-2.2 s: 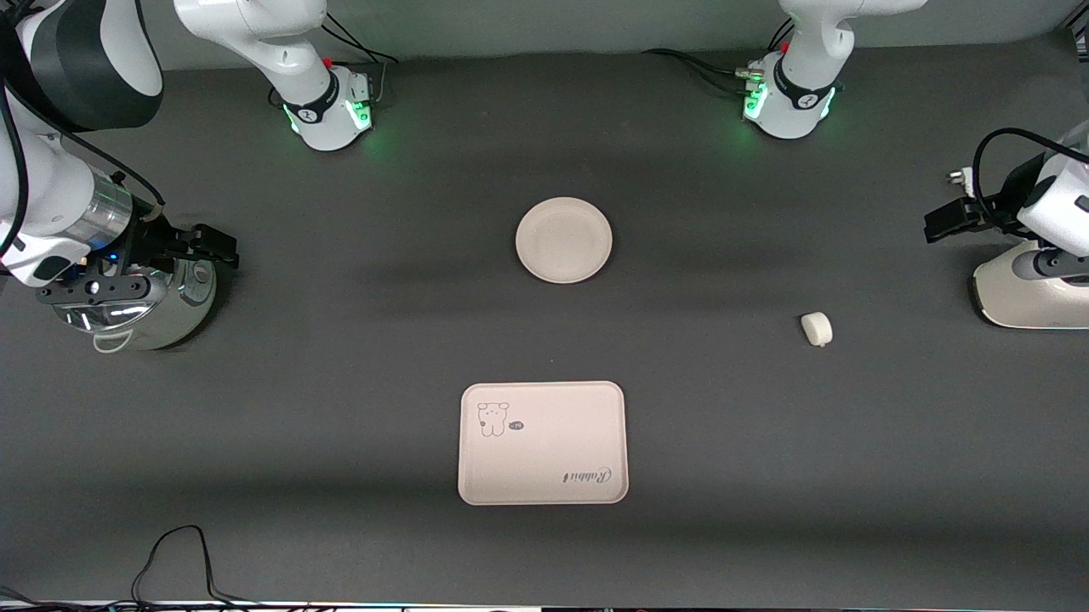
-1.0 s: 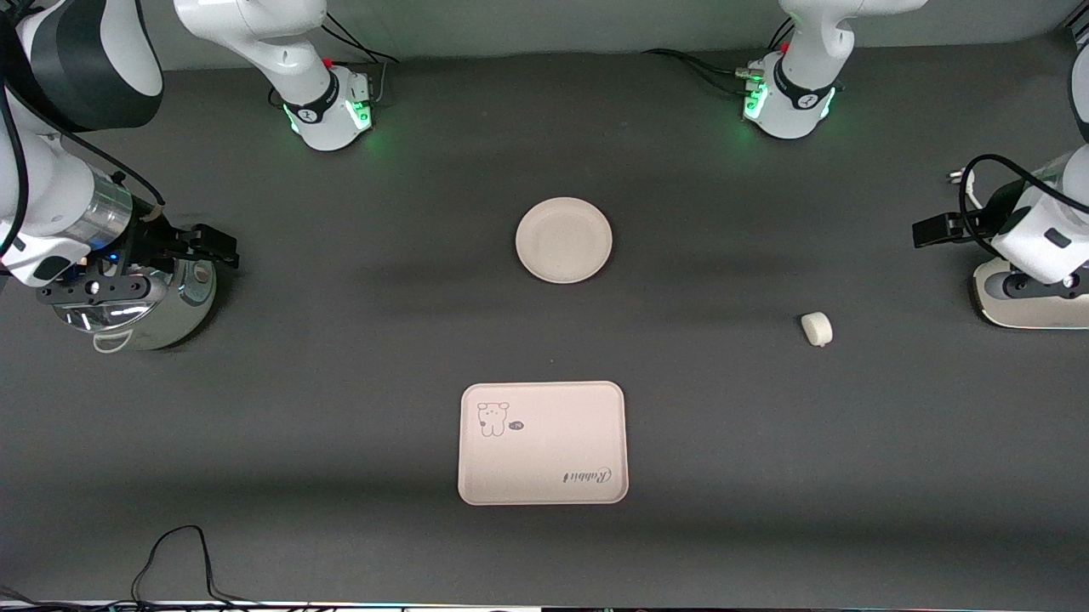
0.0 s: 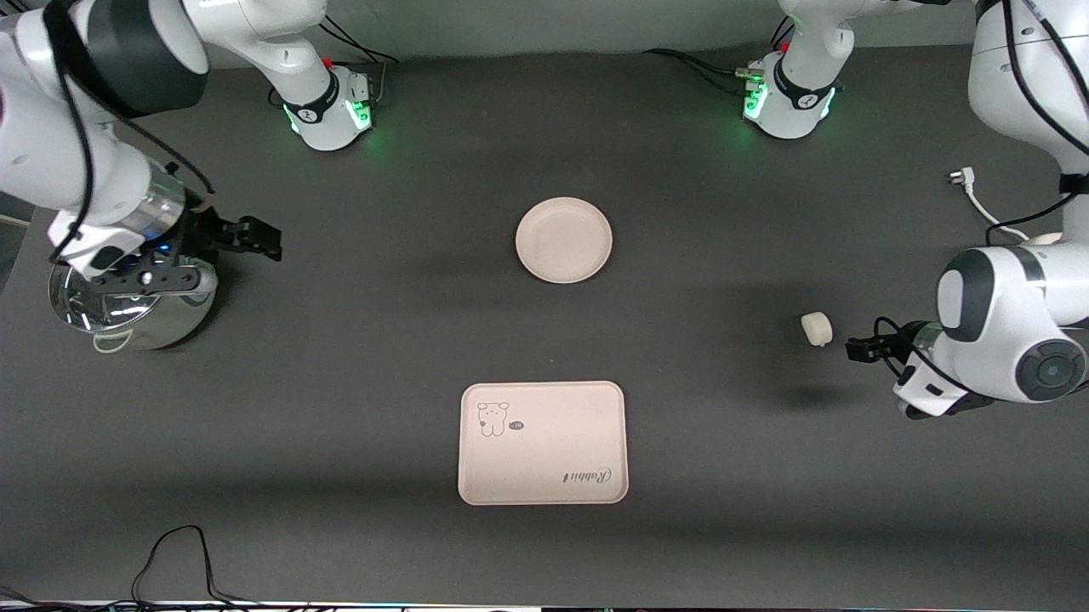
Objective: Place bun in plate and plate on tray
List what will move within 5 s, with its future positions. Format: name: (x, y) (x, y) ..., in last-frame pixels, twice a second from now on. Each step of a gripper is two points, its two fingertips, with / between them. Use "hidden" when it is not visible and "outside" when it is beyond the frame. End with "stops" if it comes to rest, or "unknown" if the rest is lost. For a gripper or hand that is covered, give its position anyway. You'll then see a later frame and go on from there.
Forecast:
robot's left gripper: (853, 343)/(904, 332) (822, 350)/(870, 338) (814, 351)/(858, 337) (806, 336)/(848, 322) (802, 335)/(841, 322) (805, 335)/(832, 326) (810, 334)/(826, 328) (812, 333)/(824, 330) (817, 331)/(825, 329) (827, 327)/(833, 325) (842, 327)/(847, 326)
robot's right gripper: (219, 257)/(278, 255) (253, 247)/(312, 247) (242, 249)/(301, 251) (239, 250)/(297, 252) (239, 250)/(297, 252) (239, 250)/(297, 252) (237, 251)/(295, 252) (236, 251)/(295, 252) (224, 254)/(282, 255) stops

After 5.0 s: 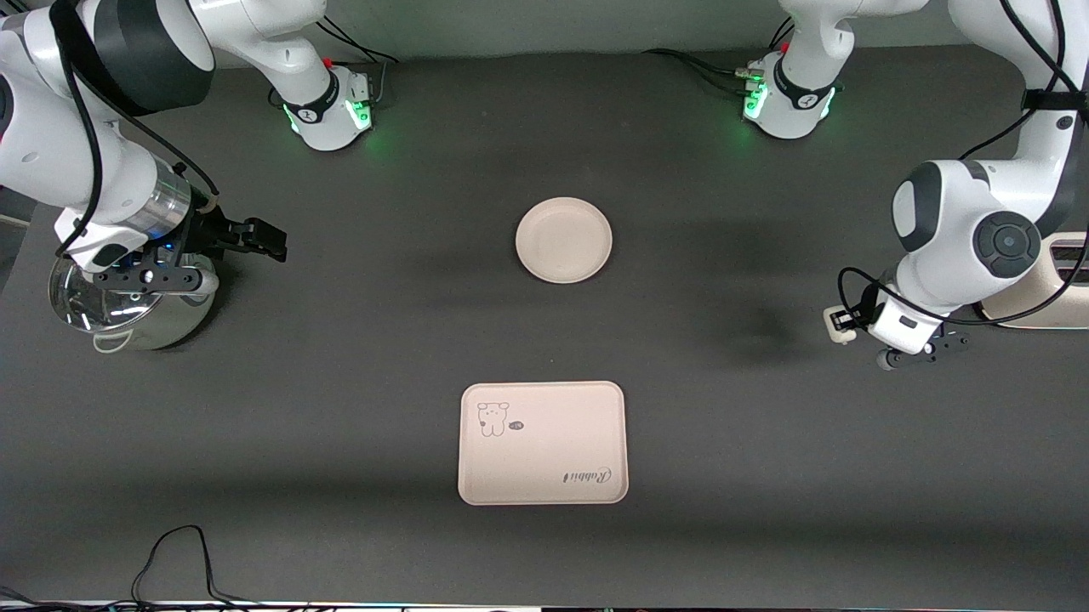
small white bun: (841, 325) (808, 321) (704, 297) (596, 248) hidden (559, 233) stops
robot's left gripper: (842, 327)/(848, 326) (810, 324)/(816, 322) (705, 298)/(711, 296) (605, 261)/(613, 259) (553, 244)/(560, 243) (550, 228)/(558, 227) (543, 233)/(575, 230) (550, 252)/(593, 245) (651, 340)/(701, 327) (789, 367)/(844, 353) (890, 338)/(953, 319)
robot's right gripper: (224, 255)/(282, 256) (216, 256)/(273, 258) (218, 252)/(272, 253) (222, 250)/(275, 251) (222, 252)/(275, 253) (222, 252)/(275, 253) (222, 252)/(275, 253) (275, 256)/(323, 254) (381, 256)/(428, 251) (468, 246)/(511, 243) (487, 252)/(528, 249)

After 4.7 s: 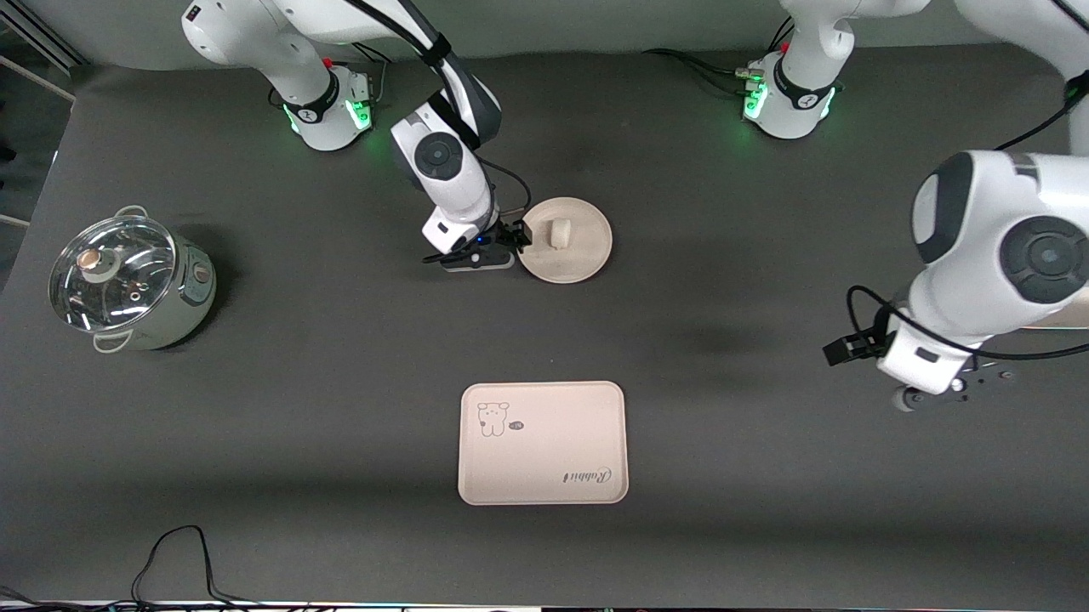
small white bun: (560, 233) (559, 234) (558, 234) (560, 240) (558, 249) (547, 285) (549, 338) (531, 403) (545, 420) (551, 426) (551, 427)
round cream plate: (563, 240) (563, 240) (563, 241) (564, 247) (560, 257) (548, 296) (550, 352) (531, 419) (544, 435) stops
robot's left gripper: (838, 358)/(897, 341) (927, 307)/(995, 288) (957, 260)/(1030, 245) (929, 274)/(997, 262) (926, 275)/(994, 263) (924, 279)/(991, 267) (905, 278)/(972, 269) stops
robot's right gripper: (478, 252)/(519, 250) (496, 250)/(526, 247) (507, 252)/(522, 251) (517, 251)/(521, 251) (511, 254)/(513, 254) (492, 289)/(494, 289) (489, 346)/(491, 346) (473, 417)/(475, 416) (493, 434)/(495, 434) (492, 439)/(506, 438) (448, 417)/(496, 412)

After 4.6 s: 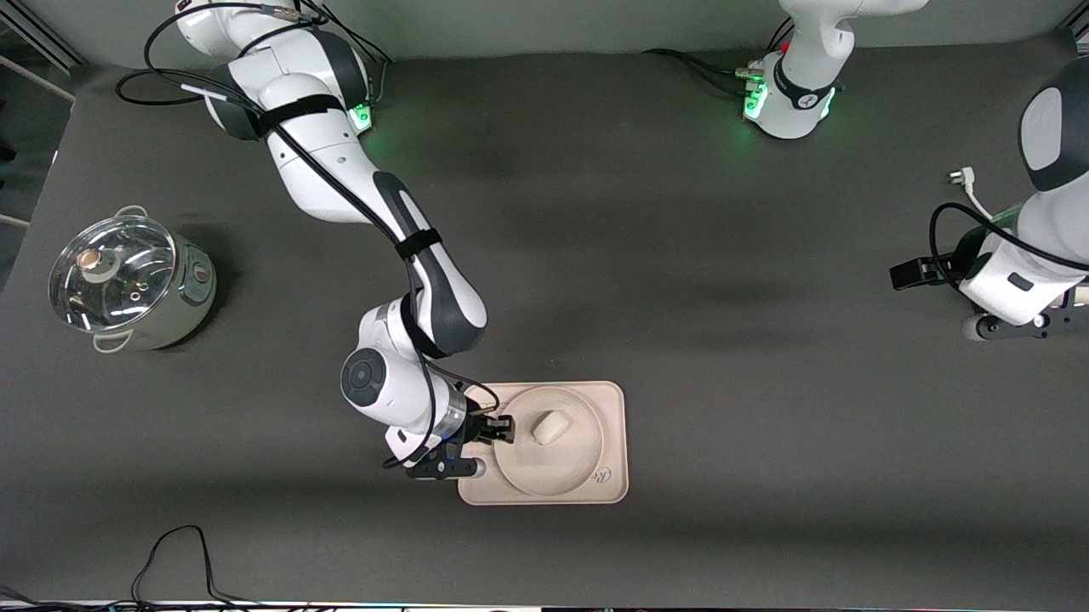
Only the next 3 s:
robot's left gripper: (899, 283)/(965, 275) (900, 283)/(966, 274) (904, 273)/(970, 264) (944, 202)/(1011, 190) (924, 225)/(987, 213) stops
robot's right gripper: (490, 439)/(510, 438) (426, 411)/(476, 406) (284, 343)/(339, 340) (204, 267)/(262, 263) (220, 252)/(279, 245) (201, 238)/(259, 234) (194, 242)/(252, 236)

